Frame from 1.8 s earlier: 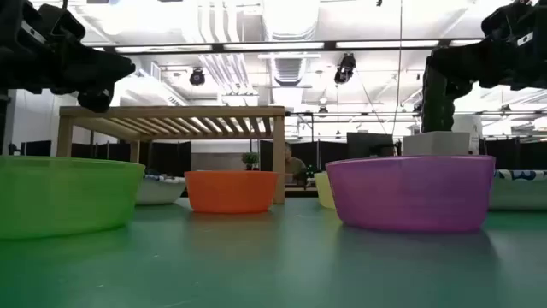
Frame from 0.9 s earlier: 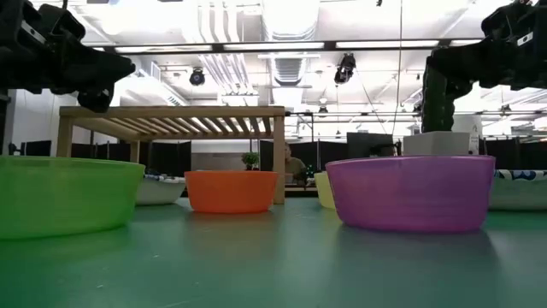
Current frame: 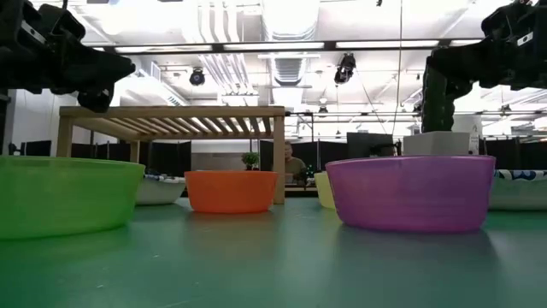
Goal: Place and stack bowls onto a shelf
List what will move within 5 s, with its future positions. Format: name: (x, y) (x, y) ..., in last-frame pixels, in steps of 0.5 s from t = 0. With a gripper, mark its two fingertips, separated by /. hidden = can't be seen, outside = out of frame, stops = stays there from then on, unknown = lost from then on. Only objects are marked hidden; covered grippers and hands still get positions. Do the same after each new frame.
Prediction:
robot's left gripper: (133, 69)/(131, 66) (133, 69)/(131, 66) (133, 69)/(131, 66) (128, 22)/(125, 18) outside outside outside (218, 62)/(219, 60) (245, 118)/(246, 117) (238, 160)/(241, 163) (230, 196)/(231, 200)
robot's right gripper: (429, 71)/(425, 74) (429, 71)/(425, 74) (429, 71)/(425, 74) (429, 44)/(425, 48) (422, 25)/(420, 30) (405, 38)/(403, 42) (400, 68)/(398, 71) (397, 36)/(395, 39) (397, 37)/(395, 41) (399, 42)/(396, 45) (399, 43)/(397, 46)

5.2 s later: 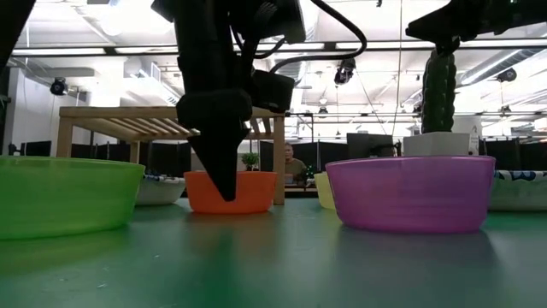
orange plastic bowl: (232, 192) (237, 146) (211, 61) (152, 73) (138, 97) (140, 101) (142, 101) (144, 101) hidden hidden hidden
white patterned paper bowl: (145, 189) (145, 189) (145, 189) (145, 189) (145, 189) (145, 189) (145, 189) (145, 189) (145, 189) (147, 188) (156, 181)
robot's left gripper: (230, 197)/(230, 198) (236, 144)/(236, 144) (214, 32)/(214, 32) (150, 61)/(150, 61) (141, 96)/(141, 96) (155, 95)/(157, 97) (163, 75)/(169, 73) (167, 75)/(169, 69) (141, 147)/(139, 153) (141, 171)/(138, 185) (135, 184)/(135, 187)

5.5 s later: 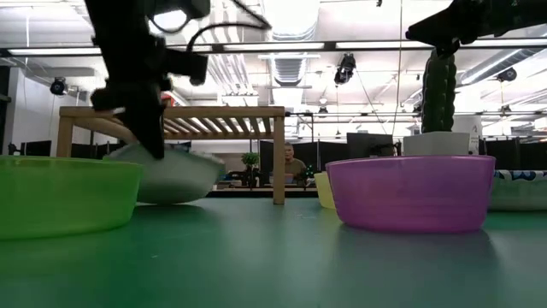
white patterned paper bowl: (164, 174) (215, 94) (249, 42) (222, 89) (223, 97) (224, 100) stops
robot's left gripper: (161, 156)/(161, 156) (213, 54)/(213, 54) (244, 19)/(244, 19) (226, 77)/(226, 77) (228, 87)/(228, 87) (229, 88)/(230, 90) (228, 83)/(231, 88) (232, 59)/(237, 50) (160, 35)/(151, 7) (60, 136)/(22, 131) (35, 205)/(6, 215)

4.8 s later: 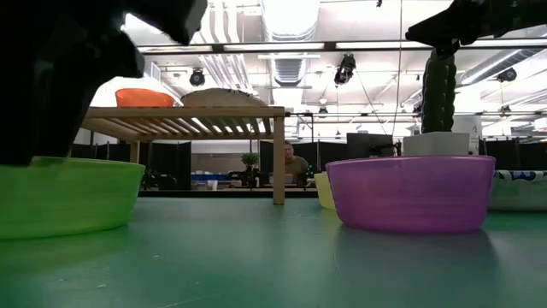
green plastic bowl: (58, 197) (58, 197) (93, 111) (195, 2) (170, 24) (134, 77) (136, 84) (137, 91) (138, 96) stops
robot's left gripper: (51, 163)/(21, 166) (23, 214)/(13, 218) (66, 88)/(66, 88) outside (176, 16)/(176, 16) (140, 73)/(140, 73) (143, 80)/(143, 80) (146, 81)/(147, 81) (147, 67)/(151, 66) (177, 35)/(181, 29) (214, 12)/(216, 2)

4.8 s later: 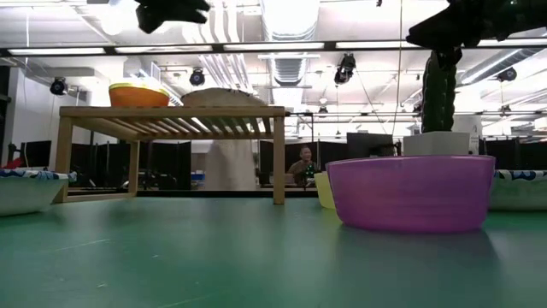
white patterned paper bowl: hidden hidden hidden hidden hidden hidden hidden hidden hidden (344, 149) (305, 86)
robot's left gripper: (206, 21)/(208, 11) (212, 18)/(215, 11) (214, 17)/(217, 9) (202, 20)/(204, 12) (200, 17)/(202, 9) (200, 18)/(202, 10) (186, 7)/outside (173, 8)/outside stops
robot's right gripper: (400, 49)/(399, 53) (382, 63)/(381, 67) (388, 114)/(386, 116) (384, 146)/(381, 147) (382, 157)/(379, 158) (382, 157)/(379, 158) (379, 158)/(375, 158) (396, 169)/(389, 170) (383, 180)/(381, 180) (366, 145)/(366, 145) (323, 57)/(323, 57)

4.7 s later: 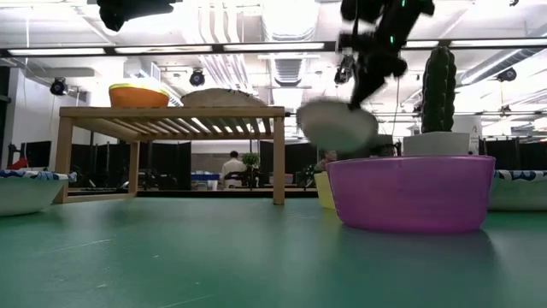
white patterned paper bowl: (337, 126) (285, 60) (260, 71) (236, 82) (228, 95) stops
robot's left gripper: (173, 8)/outside (174, 6)/outside (174, 5)/outside (174, 5)/outside (174, 5)/outside (174, 7)/outside (178, 9)/(180, 0) (187, 33)/(190, 22) (156, 83)/(165, 73) (54, 138)/(68, 138) (25, 173)/(41, 180)
robot's right gripper: (351, 106)/(351, 106) (299, 48)/(299, 48) (260, 68)/(260, 68) (253, 73)/(253, 73) (250, 71)/(250, 69) (266, 50)/(266, 52) (310, 46)/(307, 49) (370, 60)/(364, 64) (387, 61)/(380, 65) stops

